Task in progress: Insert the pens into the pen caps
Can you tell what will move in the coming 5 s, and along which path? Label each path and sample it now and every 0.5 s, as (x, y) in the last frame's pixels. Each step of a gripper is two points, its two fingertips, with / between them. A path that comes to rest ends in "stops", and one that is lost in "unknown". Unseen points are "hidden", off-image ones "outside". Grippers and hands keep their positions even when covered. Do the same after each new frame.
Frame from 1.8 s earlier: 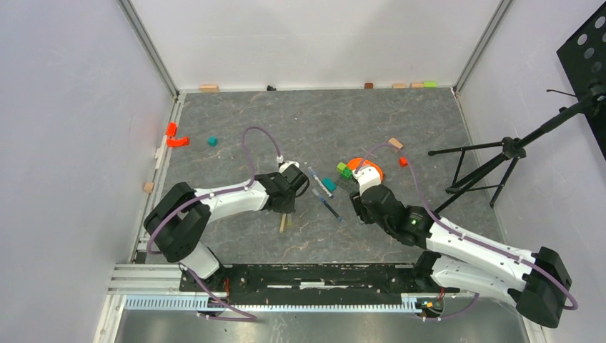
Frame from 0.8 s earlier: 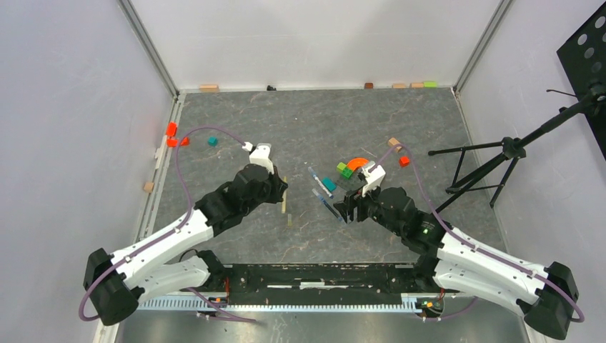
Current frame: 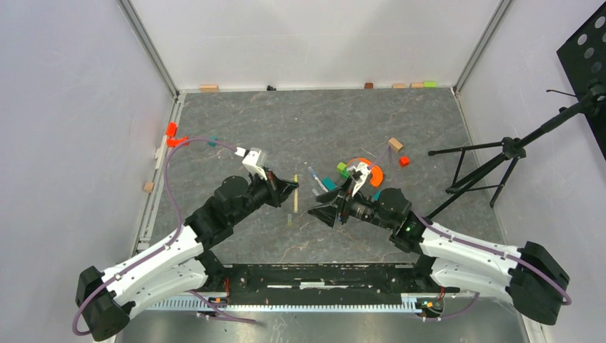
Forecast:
yellow pen: (295, 193) (298, 195) (300, 197) (302, 199) (304, 206) (303, 206) (300, 199) (300, 198) (301, 197) (316, 190) (342, 186)
robot's left gripper: (297, 182)/(297, 182) (302, 186)/(302, 186) (301, 185)/(301, 185) (287, 185)/(298, 192) (299, 193)/(306, 198) (306, 196)/(306, 196) (301, 190)/(301, 190) (301, 190)/(301, 190) (300, 190)/(301, 190) (276, 188)/(293, 191) (274, 210)/(290, 210)
robot's right gripper: (308, 209)/(315, 198) (298, 206)/(303, 198) (294, 204)/(295, 203) (297, 205)/(297, 205) (302, 216)/(302, 216) (302, 220)/(306, 208) (301, 212)/(305, 201) (299, 207)/(302, 198) (299, 205)/(299, 203) (317, 194)/(318, 193) (344, 192)/(345, 191)

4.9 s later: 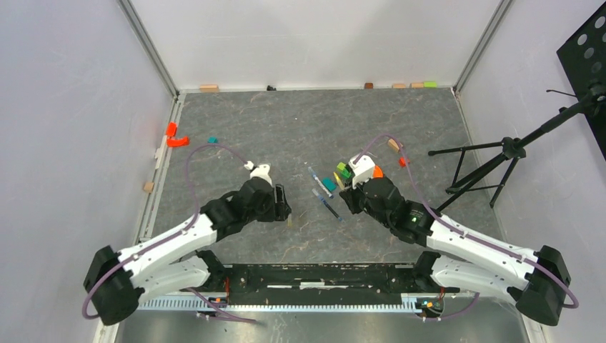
yellow pen: (342, 186) (346, 187) (347, 189) (349, 190) (351, 191) (350, 191) (345, 193) (336, 199) (327, 207) (318, 214) (315, 210)
translucent pen cap: (290, 220) (290, 220) (290, 220) hidden hidden hidden (295, 205) (297, 200) (298, 194) (300, 190) (302, 190)
robot's left gripper: (273, 209)/(290, 209) (283, 212)/(294, 213) (287, 217)/(294, 218) (291, 217)/(296, 218) (293, 217)/(295, 217) (292, 216)/(294, 216) (295, 201)/(296, 201) (297, 186)/(298, 186) stops
robot's right gripper: (342, 191)/(343, 191) (348, 194)/(349, 193) (348, 194)/(350, 193) (351, 197)/(352, 196) (352, 197)/(354, 196) (351, 197)/(353, 196) (345, 199)/(346, 198) (336, 203)/(337, 202) (324, 217)/(325, 215) (315, 220)/(315, 218) (312, 216)/(313, 214)

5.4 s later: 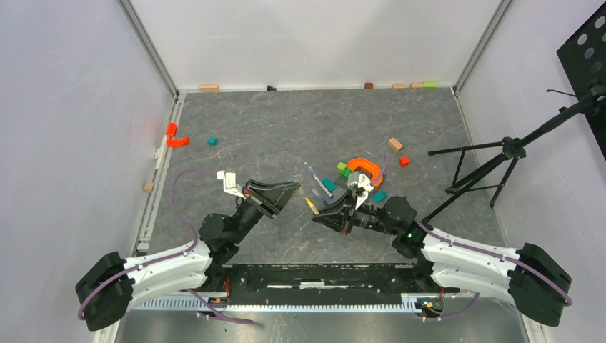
yellow pen: (315, 210) (314, 209) (312, 208) (312, 207) (311, 206) (309, 205) (306, 202) (304, 200) (303, 197) stops
robot's left gripper: (298, 182)/(298, 182) (299, 183)/(299, 184) (300, 184)/(300, 185) (300, 184)/(300, 185) (300, 186)/(300, 186) (300, 186)/(300, 187) (297, 185)/(298, 186) (295, 184)/(296, 185) (296, 183)/(296, 184) (293, 182)/(301, 195) (287, 169)/(300, 174)
robot's right gripper: (312, 216)/(312, 215) (311, 216)/(312, 214) (311, 215)/(311, 213) (310, 215)/(311, 213) (309, 214)/(310, 212) (307, 212)/(308, 210) (304, 209)/(305, 208) (302, 207)/(302, 205) (301, 204)/(301, 203) (301, 201)/(302, 199) (304, 199)/(305, 197)

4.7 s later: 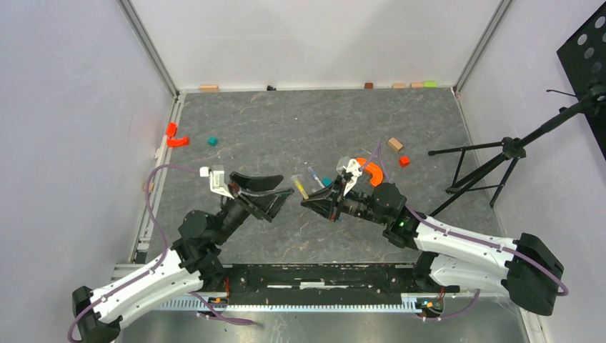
yellow pen: (304, 194) (308, 195) (310, 195) (311, 197) (309, 205) (310, 192) (313, 183) (316, 160) (315, 164) hidden hidden
translucent pen cap: (297, 183) (301, 184) (304, 184) (305, 185) (306, 194) (307, 181) (308, 174) (313, 149) (312, 153) (307, 187) hidden
robot's left gripper: (283, 176)/(293, 187) (295, 173)/(305, 175) (305, 176)/(306, 176) (309, 180)/(310, 181) (314, 192)/(314, 194) (314, 173)/(314, 175) (311, 166)/(312, 167) (300, 176)/(316, 188) (265, 171)/(286, 181) (219, 180)/(245, 185) (215, 182)/(243, 187)
robot's right gripper: (302, 200)/(303, 198) (306, 198)/(306, 196) (306, 198)/(307, 197) (309, 199)/(310, 197) (303, 210)/(303, 209) (304, 193)/(304, 191) (311, 184)/(312, 183) (312, 164)/(314, 162) (314, 170)/(316, 169) (317, 205)/(318, 204) (317, 203)/(318, 202)

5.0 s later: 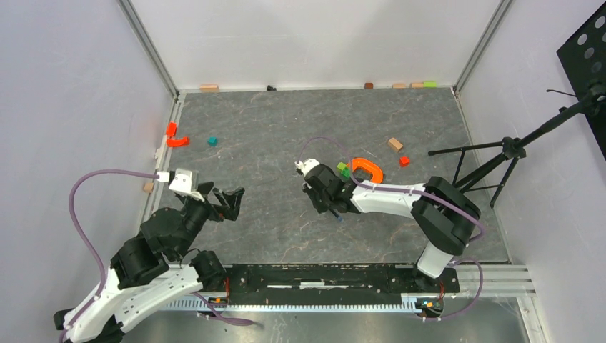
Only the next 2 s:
robot's right gripper: (317, 202)/(318, 202) (316, 202)/(321, 199) (300, 200)/(317, 186) (325, 182)/(348, 166) (345, 188)/(369, 176)

